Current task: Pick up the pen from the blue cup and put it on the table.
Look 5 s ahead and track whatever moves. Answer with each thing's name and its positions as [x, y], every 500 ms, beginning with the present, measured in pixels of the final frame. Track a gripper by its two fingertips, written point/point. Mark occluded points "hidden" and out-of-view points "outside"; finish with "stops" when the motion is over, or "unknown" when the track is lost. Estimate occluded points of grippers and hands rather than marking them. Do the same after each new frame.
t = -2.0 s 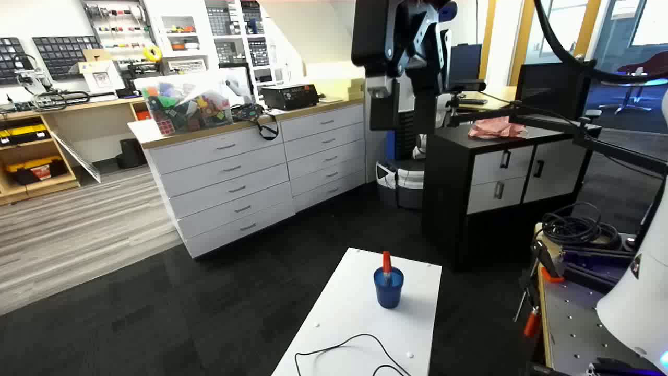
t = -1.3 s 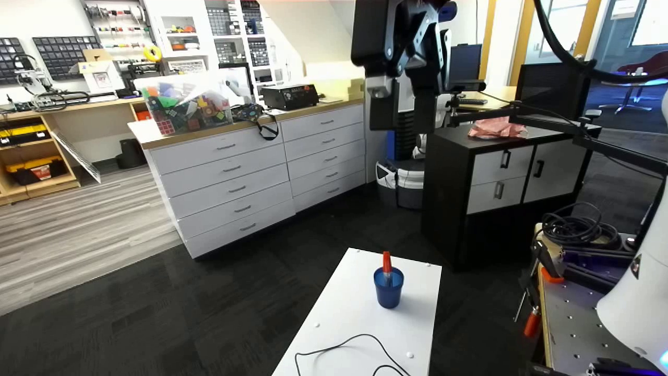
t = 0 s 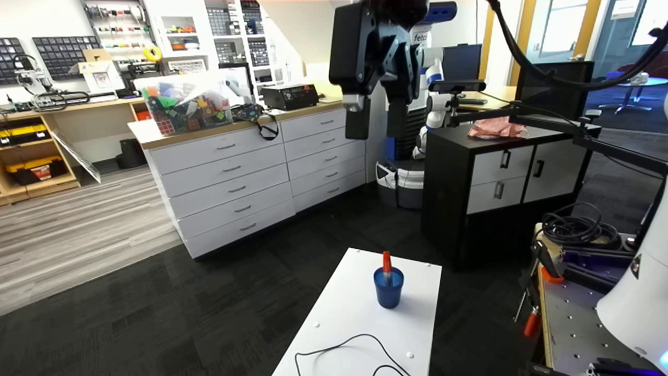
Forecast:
black robot gripper: [357, 137]/[396, 135] [349, 144]/[383, 138] [362, 153]/[391, 143] [371, 159]/[398, 149] [381, 166]/[404, 156] [383, 176]/[407, 165] [384, 185]/[409, 175] [384, 200]/[410, 189] [384, 214]/[412, 196] [379, 222]/[406, 204] [378, 232]/[405, 214]

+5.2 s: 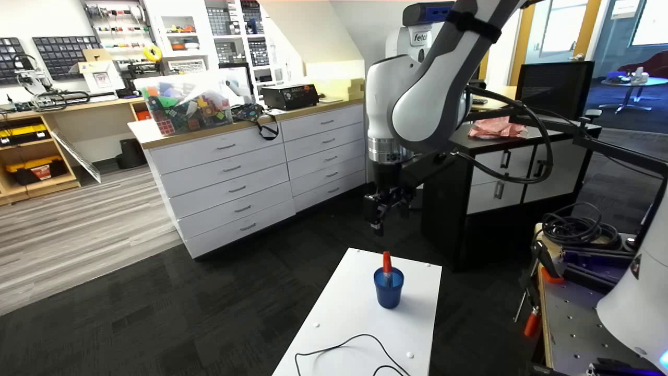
black robot gripper: [378, 236]/[404, 218] [378, 245]/[403, 228] [379, 255]/[403, 237] [378, 257]/[401, 239] [376, 259]/[400, 242] [377, 262]/[400, 244] [376, 264]/[398, 247] [376, 266]/[397, 250] [376, 267]/[396, 254] [377, 269]/[395, 257] [379, 269]/[389, 261]

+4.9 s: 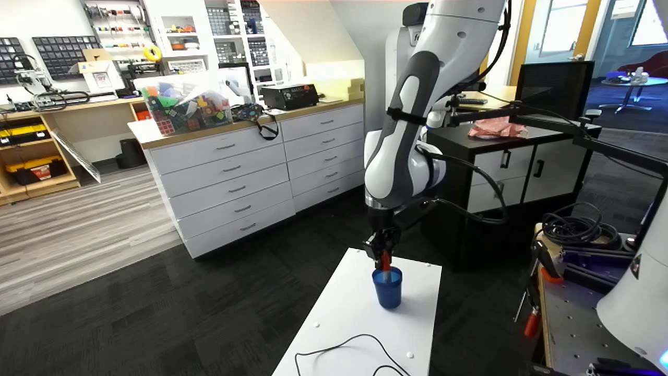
marker pen with red cap: [387, 275] [394, 278] [395, 278] [394, 279] [390, 271] [385, 259] [382, 246] [386, 236] [392, 237] [398, 248] [403, 258]
black robot gripper: [379, 268]/[389, 260] [381, 270]/[388, 263] [383, 272]/[391, 264] [383, 269]/[392, 264] [380, 259]/[388, 254] [375, 244]/[383, 239] [372, 231]/[381, 225] [375, 221]/[384, 216] [377, 223]/[386, 218] [381, 238]/[389, 232] [385, 251]/[393, 245]

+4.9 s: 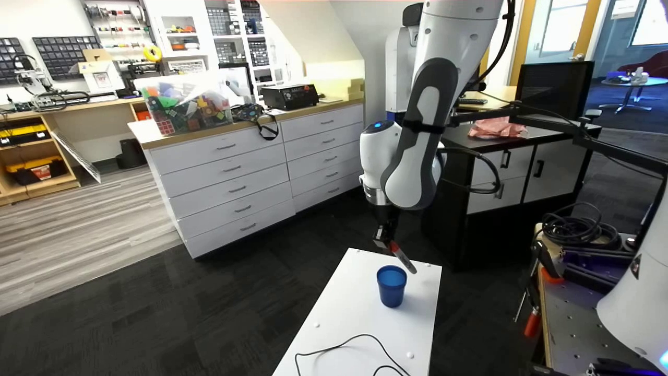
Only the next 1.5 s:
black robot gripper: [386, 250]/[394, 243] [383, 256]/[390, 250] [380, 262]/[386, 257] [378, 266]/[384, 262]

